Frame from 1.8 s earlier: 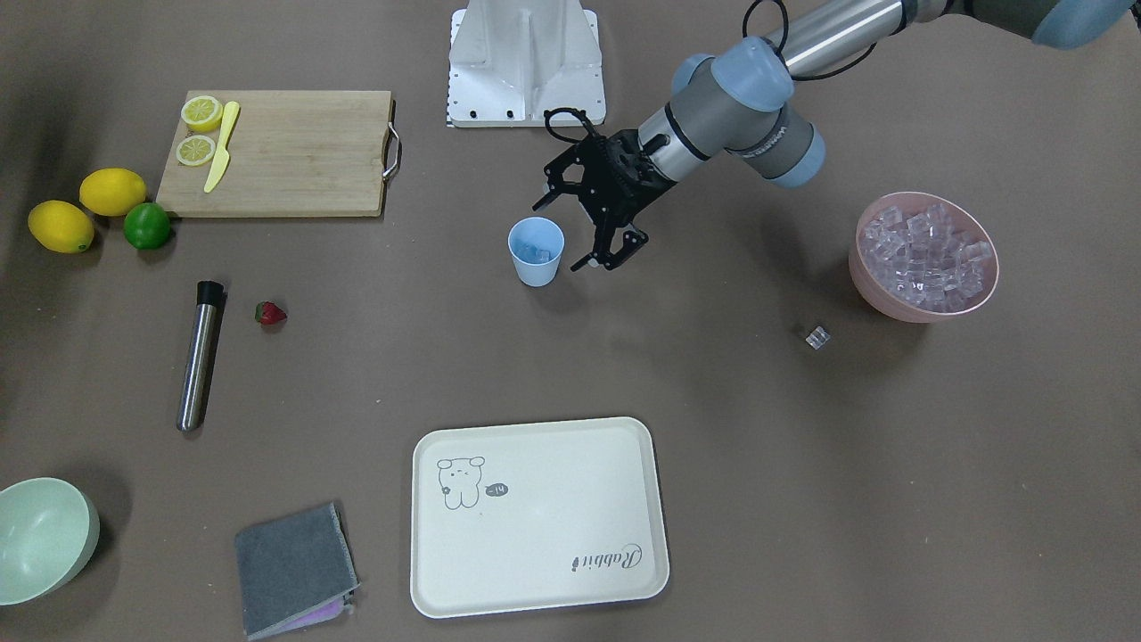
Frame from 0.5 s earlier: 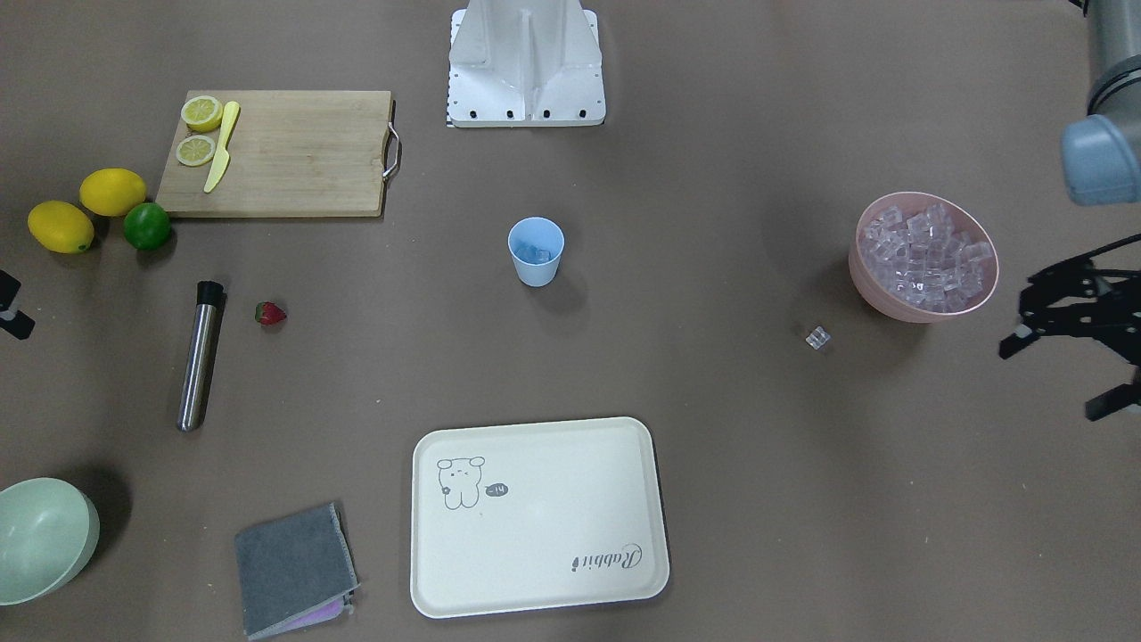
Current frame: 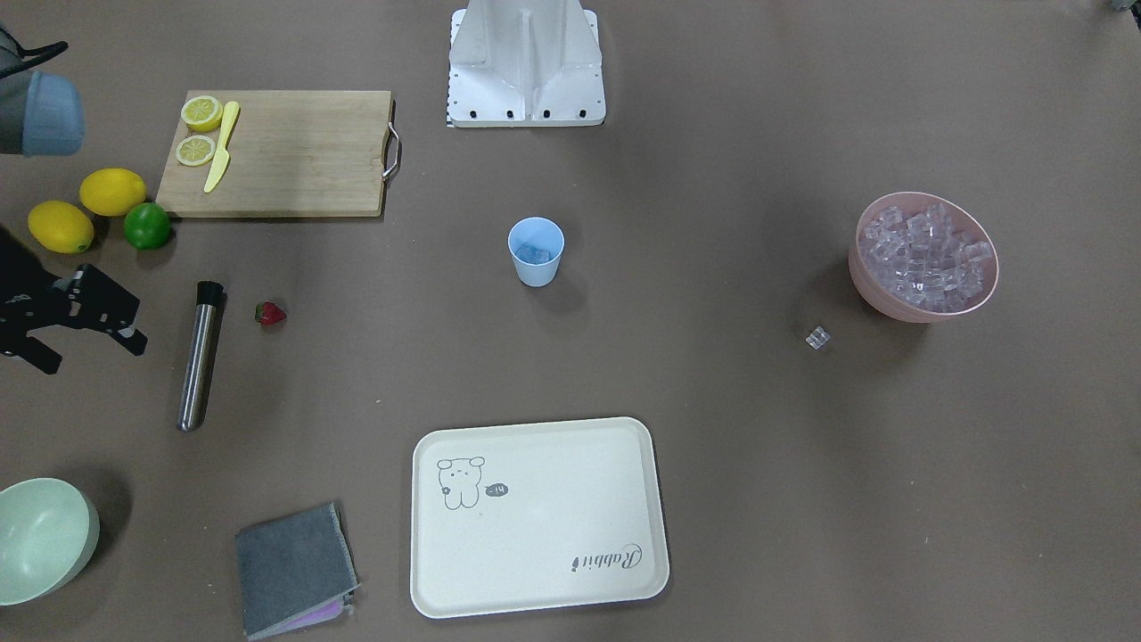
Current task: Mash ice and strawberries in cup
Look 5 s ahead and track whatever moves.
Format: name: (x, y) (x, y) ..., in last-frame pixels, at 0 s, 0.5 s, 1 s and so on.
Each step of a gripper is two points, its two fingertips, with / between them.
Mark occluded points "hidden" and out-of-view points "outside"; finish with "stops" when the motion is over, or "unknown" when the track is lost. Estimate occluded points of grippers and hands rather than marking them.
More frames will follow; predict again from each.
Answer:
red strawberry: (269, 314) (269, 314) (269, 314) (269, 314) (271, 316) (272, 319) (305, 311) (367, 297) (428, 282) (472, 264) (500, 244)
robot's right gripper: (146, 352)/(66, 370) (259, 324)/(187, 342) (293, 309)/(228, 325) (305, 301)/(245, 317) (304, 301)/(250, 315) (287, 313)/(266, 318) (297, 312)/(275, 318) (360, 305)/(338, 313) (434, 287)/(413, 298) (506, 249)/(486, 261) (531, 226)/(513, 237)

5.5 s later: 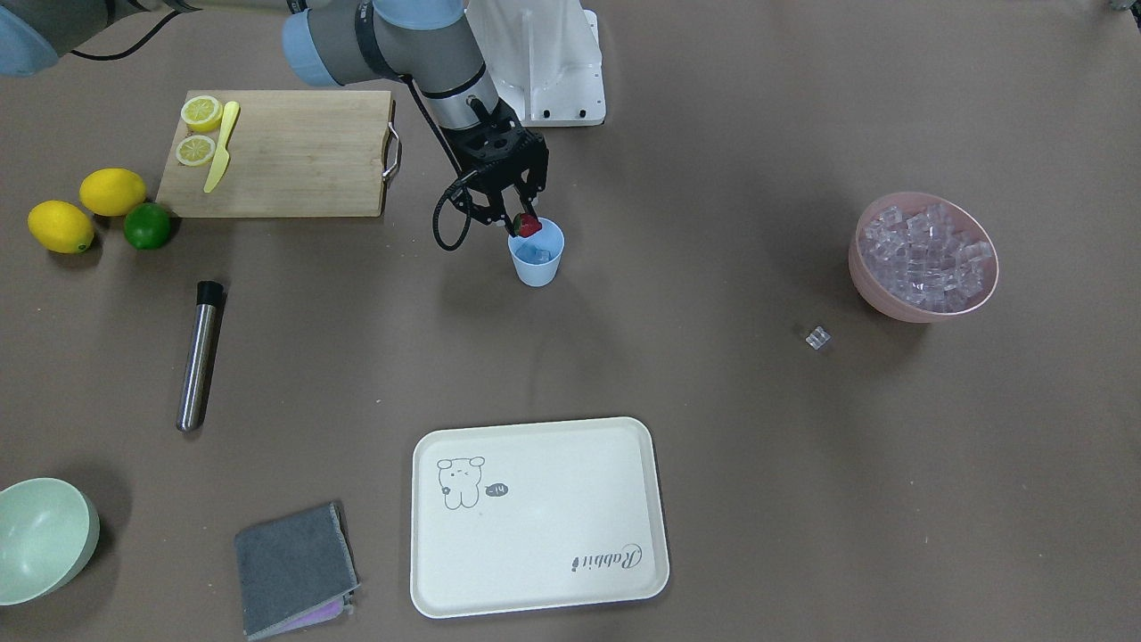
red strawberry: (526, 225) (532, 241) (539, 257) stops
robot's right gripper: (534, 222)/(516, 233) (538, 220)/(510, 238) (540, 216)/(486, 250) (434, 282)/(368, 315) (273, 334)/(194, 350) (201, 389)/(124, 389) (212, 394)/(138, 394) (218, 394)/(147, 393) (222, 392)/(164, 393) (207, 395)/(186, 395) (208, 413)/(186, 414)

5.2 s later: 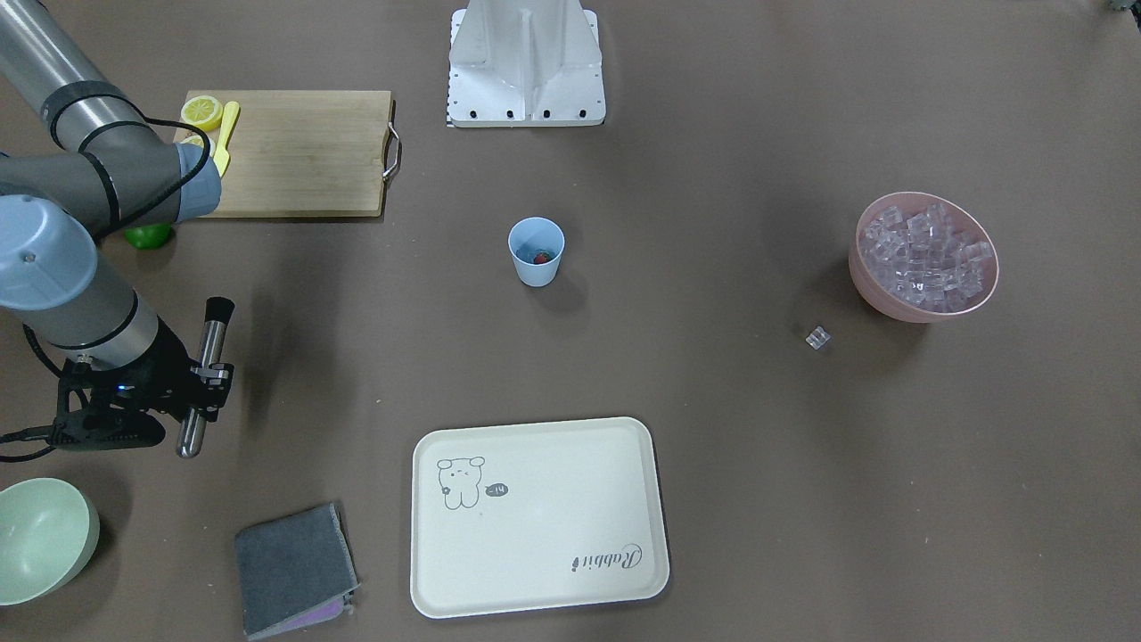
steel muddler with black tip: (203, 376) (242, 380) (326, 336) (414, 287) (502, 239) (521, 221) (532, 207) (536, 207) stops
robot's right gripper: (216, 417)/(192, 419) (254, 418)/(228, 424) (343, 379)/(316, 388) (470, 315)/(444, 326) (532, 259)/(507, 270) (562, 205)/(538, 215) (551, 196)/(528, 204) (552, 200)/(530, 207) (550, 212)/(529, 219) stops

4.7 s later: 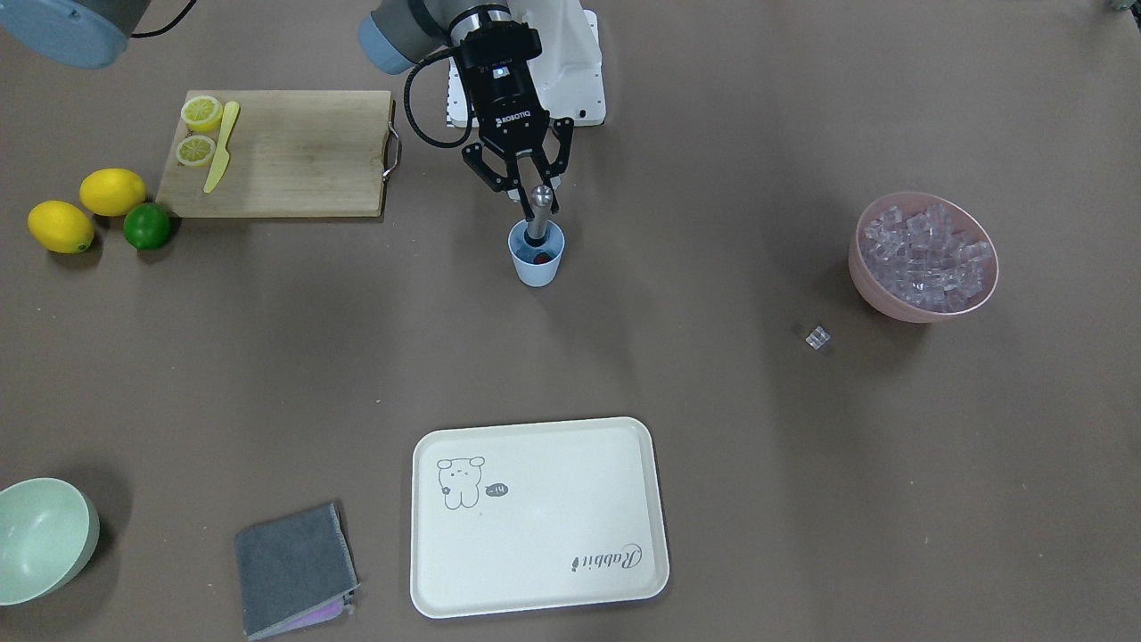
steel muddler with black tip: (538, 218) (542, 209) (544, 209) (544, 222) (537, 236) (488, 271) (440, 306) (306, 344) (179, 380) (186, 377) (193, 373)
robot's right gripper: (555, 215)/(534, 222) (557, 213)/(537, 220) (559, 201)/(537, 208) (561, 224)/(540, 231) (566, 227)/(546, 234) (568, 223)/(546, 234) (466, 313)/(442, 326) (291, 389)/(267, 398) (181, 418)/(159, 422) (172, 418)/(152, 419) (205, 412)/(185, 412)

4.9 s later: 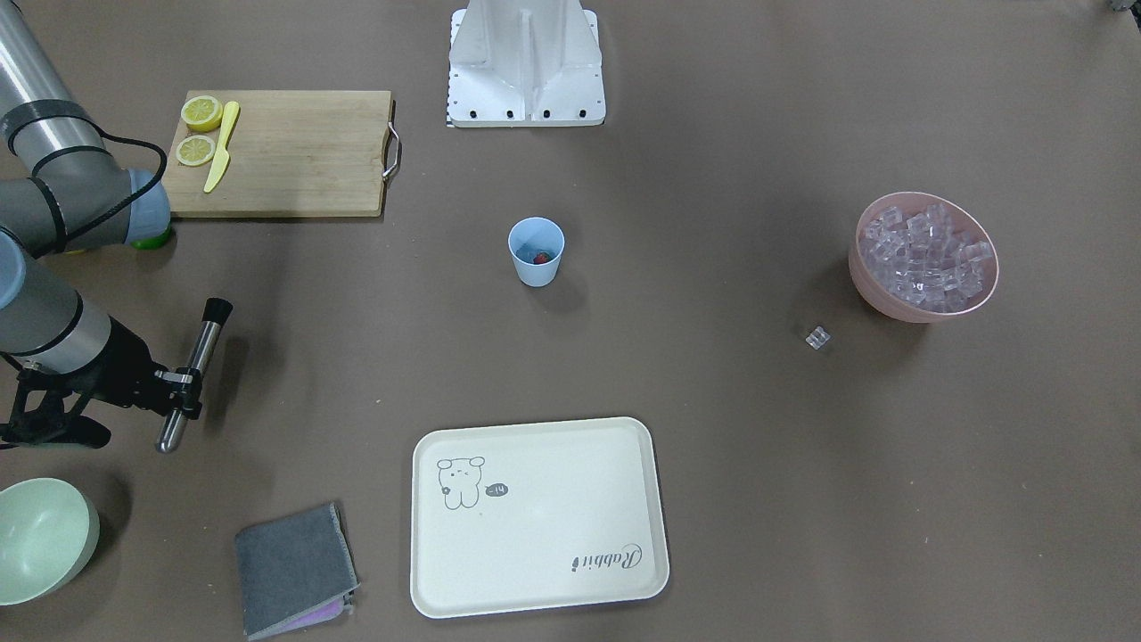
robot's right gripper: (199, 414)/(179, 415) (209, 402)/(189, 404) (213, 399)/(193, 401) (223, 397)/(169, 402) (166, 402)/(93, 409) outside outside outside outside outside outside

